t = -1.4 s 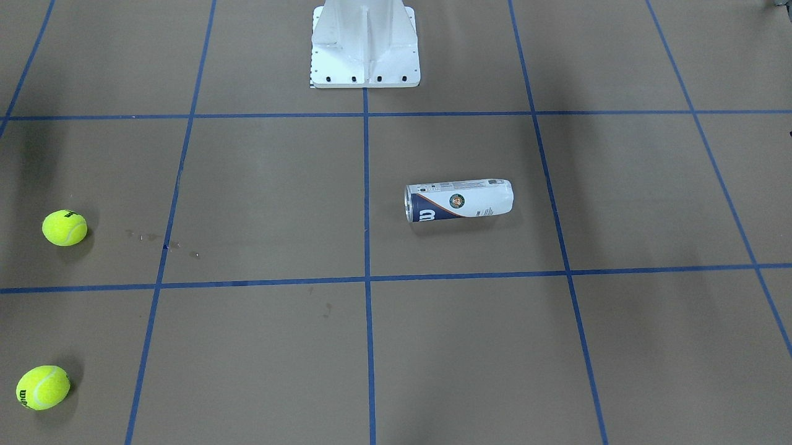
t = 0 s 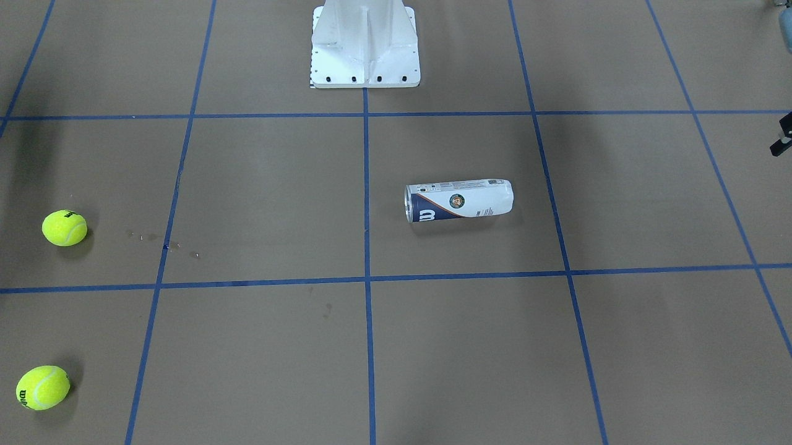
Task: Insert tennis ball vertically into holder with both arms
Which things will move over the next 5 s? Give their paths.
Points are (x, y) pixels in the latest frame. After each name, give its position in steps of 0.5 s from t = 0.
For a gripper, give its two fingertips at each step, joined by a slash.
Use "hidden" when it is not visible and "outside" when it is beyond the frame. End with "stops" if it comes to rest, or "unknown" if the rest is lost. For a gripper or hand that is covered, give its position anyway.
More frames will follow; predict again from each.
robot's left gripper: outside/(773, 153) outside/(745, 161) (724, 206)/(676, 176) (636, 208)/(595, 169) (565, 208)/(532, 167) (494, 208)/(471, 167) (452, 211)/(436, 171) (430, 219)/(416, 180) (422, 221)/(410, 183) stops

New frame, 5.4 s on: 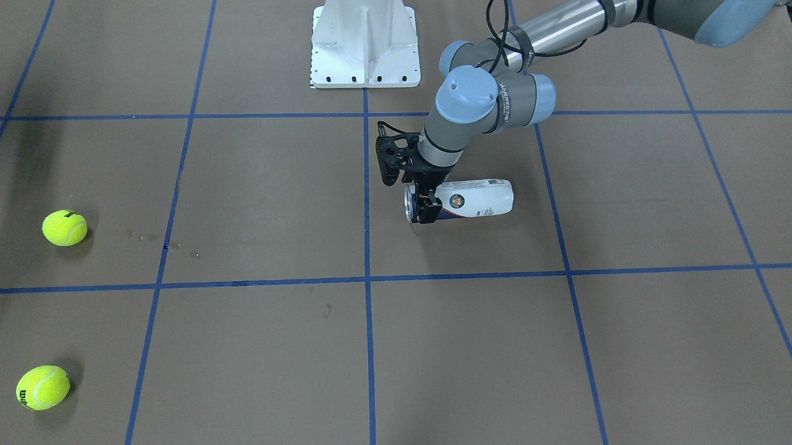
white and blue tennis ball can: (459, 200) (459, 200) (459, 200) (458, 200) (456, 200) (432, 191) (410, 186) (391, 184) (372, 182) (363, 178) (356, 175)
robot's left gripper: (413, 222)/(404, 186) (414, 225)/(405, 188) (416, 225)/(407, 189) (413, 225)/(405, 191) (411, 223)/(403, 192) (387, 207)/(380, 176) (361, 197)/(351, 163) (356, 200)/(342, 163) (361, 188)/(345, 148) (356, 177)/(339, 136) (360, 176)/(343, 136)

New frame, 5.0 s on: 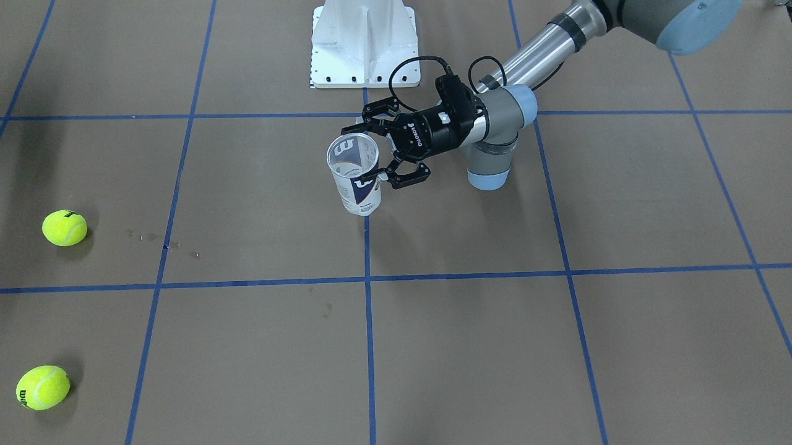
robot's left gripper: (360, 176)/(343, 136) (364, 184)/(346, 145) (365, 187)/(347, 147) (367, 187)/(347, 143) (367, 186)/(346, 141) (369, 184)/(348, 138) (374, 185)/(353, 139) (375, 181)/(355, 135) (379, 181)/(358, 135) (377, 181)/(356, 138) (371, 178)/(351, 135)

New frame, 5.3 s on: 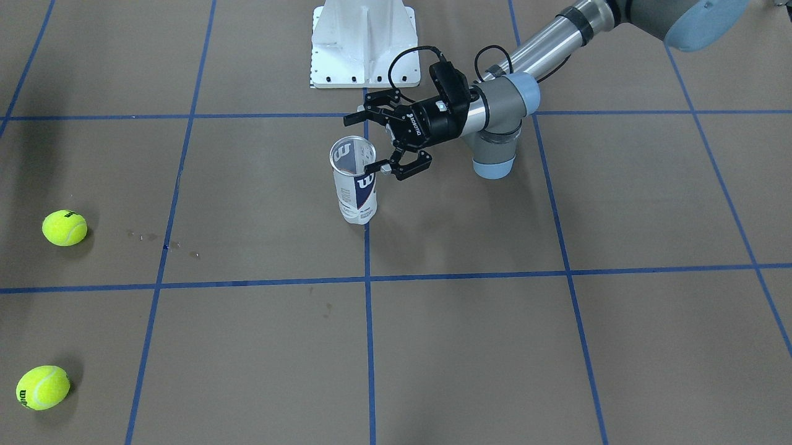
yellow tennis ball: (64, 227) (64, 227) (64, 227) (64, 227) (64, 227) (64, 227) (64, 227) (64, 227) (64, 227) (74, 223) (89, 217)
robot's right gripper: outside outside outside outside outside outside outside (48, 212)/outside (78, 219)/(30, 224) (83, 226)/(49, 229) (91, 221)/(59, 225)

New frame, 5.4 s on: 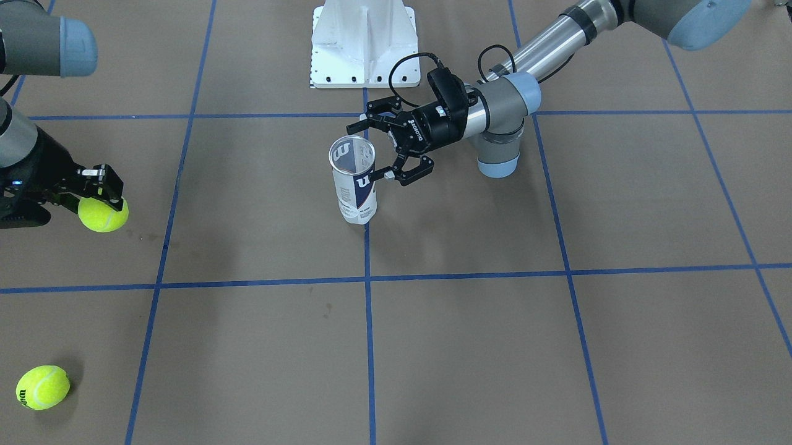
yellow tennis ball: (103, 211) (185, 188) (245, 173) (290, 162) (334, 152) (355, 154) (356, 167) (356, 180) hidden hidden hidden
robot's right gripper: (119, 206)/(82, 209) (193, 187)/(157, 186) (293, 150)/(258, 147) (353, 140)/(318, 138) (370, 143)/(335, 141) (372, 141)/(337, 139) (374, 141)/(331, 138) (378, 139)/(326, 135) (365, 142)/(314, 138) (291, 173)/(239, 167) (231, 194)/(178, 190)

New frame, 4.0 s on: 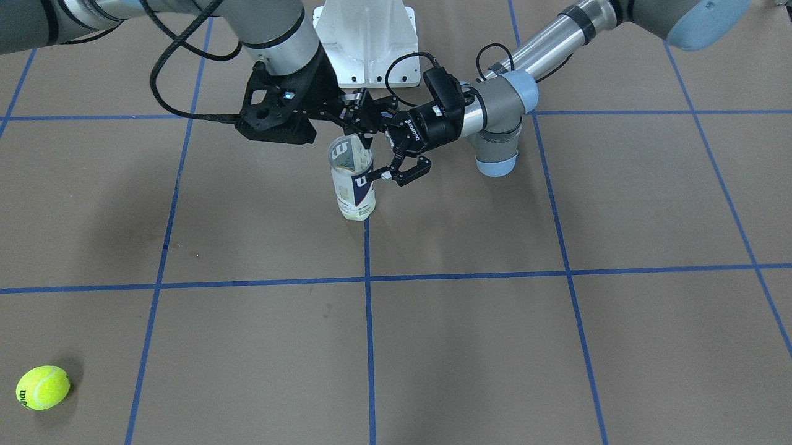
robot's right gripper: (360, 145)/(308, 140) (284, 175)/(232, 170) (224, 198)/(170, 194) (118, 265)/(58, 262) (54, 338)/outside (51, 374)/outside (64, 380)/(9, 375) (69, 384)/(14, 378) (68, 386)/(25, 382) (71, 386)/(30, 383) (83, 374)/(40, 370)

